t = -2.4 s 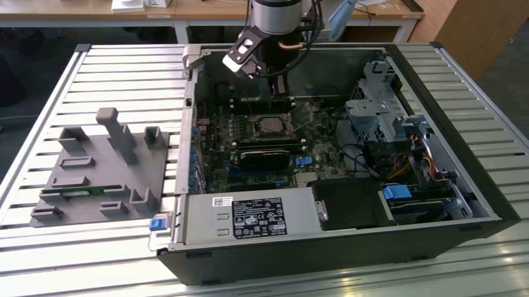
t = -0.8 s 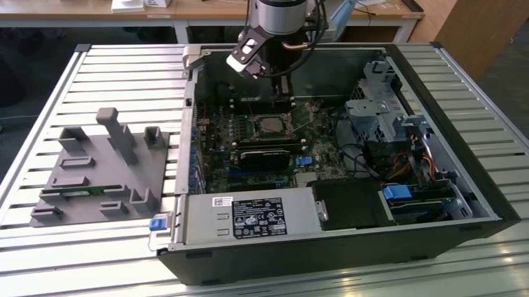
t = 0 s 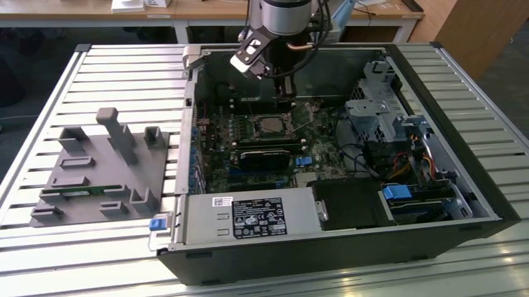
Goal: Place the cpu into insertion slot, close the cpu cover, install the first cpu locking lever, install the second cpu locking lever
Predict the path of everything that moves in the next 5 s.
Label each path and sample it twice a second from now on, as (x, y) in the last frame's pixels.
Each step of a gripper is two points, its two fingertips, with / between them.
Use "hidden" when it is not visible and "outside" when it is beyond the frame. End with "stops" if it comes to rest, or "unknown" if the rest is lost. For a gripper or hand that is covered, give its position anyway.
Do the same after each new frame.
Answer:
gripper: (281, 113)/(281, 113) (282, 116)/(282, 116) (285, 116)/(285, 116) (289, 116)/(288, 116) (293, 116)/(293, 115) (295, 114)/(295, 114) stops

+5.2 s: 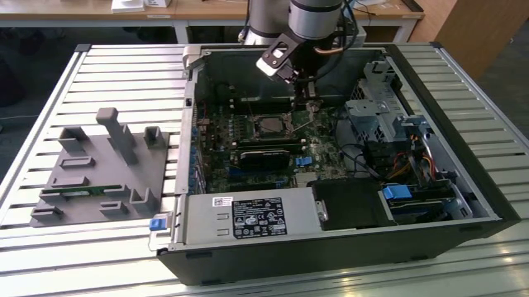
gripper: (299, 114)/(299, 114) (300, 114)/(300, 114) (302, 114)/(302, 114) (303, 114)/(303, 114) (305, 113)/(305, 112) (308, 113)/(308, 112) (310, 112)/(310, 112) (313, 112)/(312, 112) (315, 112)/(314, 112) stops

